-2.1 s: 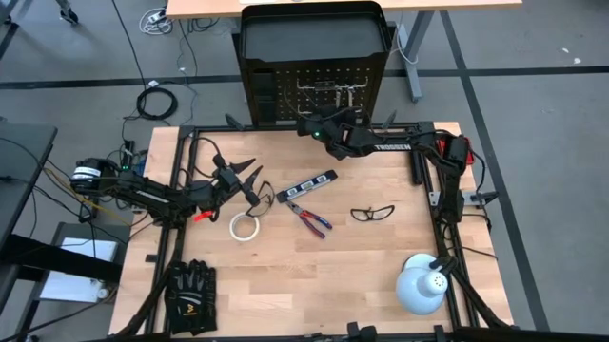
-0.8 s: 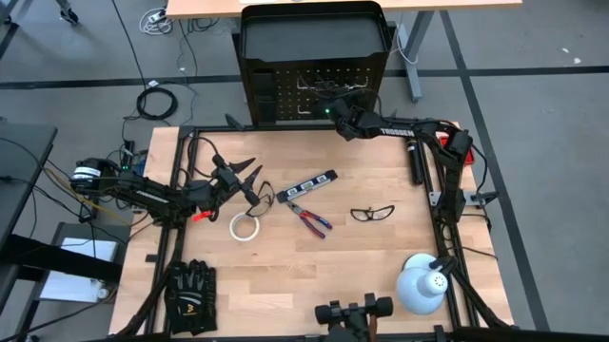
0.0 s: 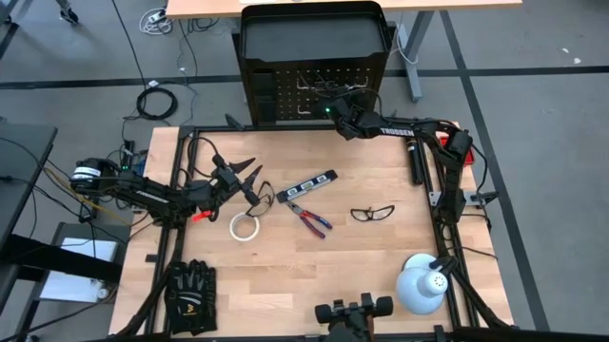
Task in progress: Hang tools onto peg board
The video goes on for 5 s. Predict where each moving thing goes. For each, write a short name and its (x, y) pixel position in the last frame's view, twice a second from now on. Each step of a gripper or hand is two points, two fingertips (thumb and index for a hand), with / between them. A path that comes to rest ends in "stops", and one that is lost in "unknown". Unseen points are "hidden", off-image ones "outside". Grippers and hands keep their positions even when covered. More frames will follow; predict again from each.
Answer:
robot's right gripper: (330, 95)/(340, 94) (333, 96)/(339, 95) (335, 96)/(339, 96) (335, 96)/(339, 96) (336, 98)/(339, 97) (337, 98)/(340, 97) (338, 96)/(342, 95) (339, 98)/(342, 97) stops

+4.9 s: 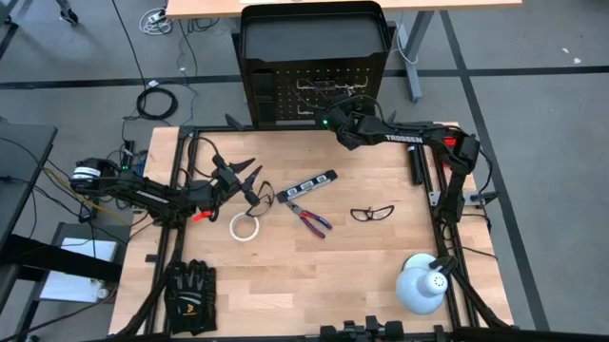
small silver wrench: hidden hidden (339, 178) (353, 191) stops
human hand: outside outside outside outside outside (379, 339)/(396, 331) (383, 337)/(405, 325) (374, 335)/(399, 323) (364, 332)/(393, 320) (356, 329)/(388, 318) (357, 329)/(385, 318)
robot's right gripper: (341, 101)/(345, 100) (333, 117)/(337, 115) (327, 174)/(329, 171) (341, 190)/(343, 186) (332, 156)/(337, 148) (339, 118)/(350, 113) (345, 107)/(358, 100) (336, 104)/(355, 97) (338, 97)/(357, 95) (343, 94)/(358, 93) (346, 93)/(353, 93)

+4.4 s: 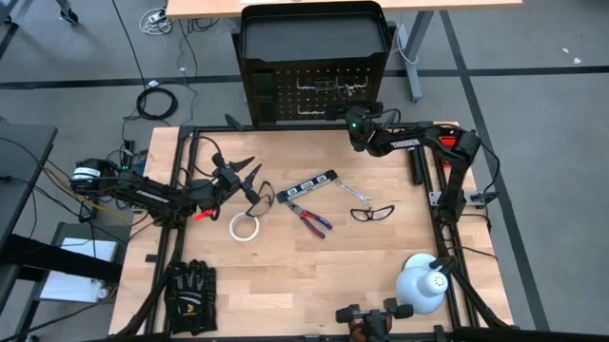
small silver wrench: (350, 102) (350, 102) (350, 102) (350, 102) (350, 102) (350, 103) (350, 103) (347, 110) (344, 131) (347, 165) (350, 180)
robot's right gripper: (342, 94)/(358, 93) (345, 93)/(354, 93) (348, 94)/(351, 94) (348, 94)/(351, 93) (348, 92)/(351, 92) (349, 93)/(352, 93) (349, 96)/(352, 95) (347, 99)/(350, 99) (340, 120)/(344, 119) (336, 160)/(339, 158) (343, 179)/(347, 176)

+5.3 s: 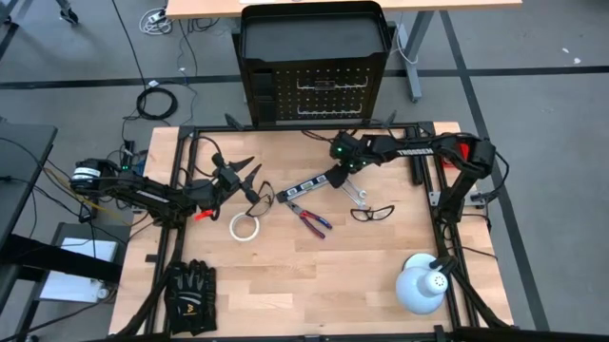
human hand: outside outside (375, 336)/(383, 322) (375, 331)/(386, 315) (375, 326)/(388, 307) (376, 323)/(390, 303) (378, 322)/(392, 301) (376, 322)/(389, 300) (368, 325)/(380, 306) (366, 329)/(377, 311) (366, 331)/(377, 312)
robot's right gripper: (335, 176)/(341, 170) (317, 119)/(322, 110) (321, 111)/(330, 94) (326, 105)/(336, 88) (327, 106)/(337, 89) (324, 107)/(333, 90) (329, 102)/(339, 86) (330, 103)/(338, 87) (321, 107)/(327, 91) stops

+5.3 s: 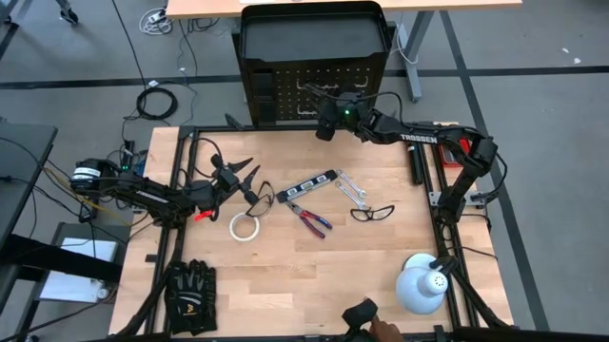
human hand: (364, 331)/(373, 312) (363, 330)/(370, 303) (359, 326)/(365, 297) (355, 326)/(360, 298) (353, 325)/(358, 297) (353, 323)/(356, 295) (351, 323)/(354, 295) (351, 324)/(354, 297) (351, 321)/(355, 294) (350, 316)/(353, 292) (349, 311)/(351, 293)

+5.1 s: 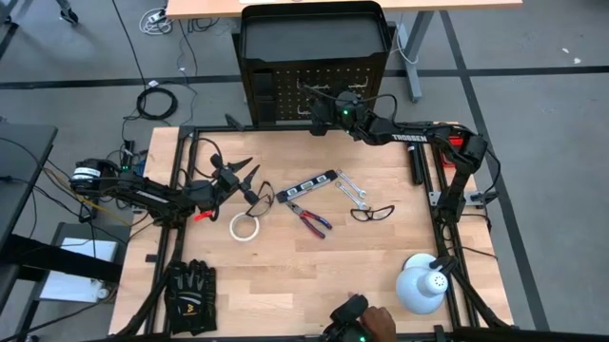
small black tool: (310, 86) (311, 85) (311, 83) (311, 86) (314, 93) (315, 90) (314, 90) (314, 90) (314, 90) (314, 107) (316, 164)
robot's right gripper: (311, 98)/(313, 93) (312, 96)/(312, 95) (312, 95)/(312, 95) (311, 98)/(311, 97) (311, 99)/(312, 95) (308, 105)/(313, 92) (307, 100)/(311, 88) (309, 96)/(311, 92) (310, 94)/(312, 91) (312, 107)/(314, 103) (316, 166)/(316, 162)

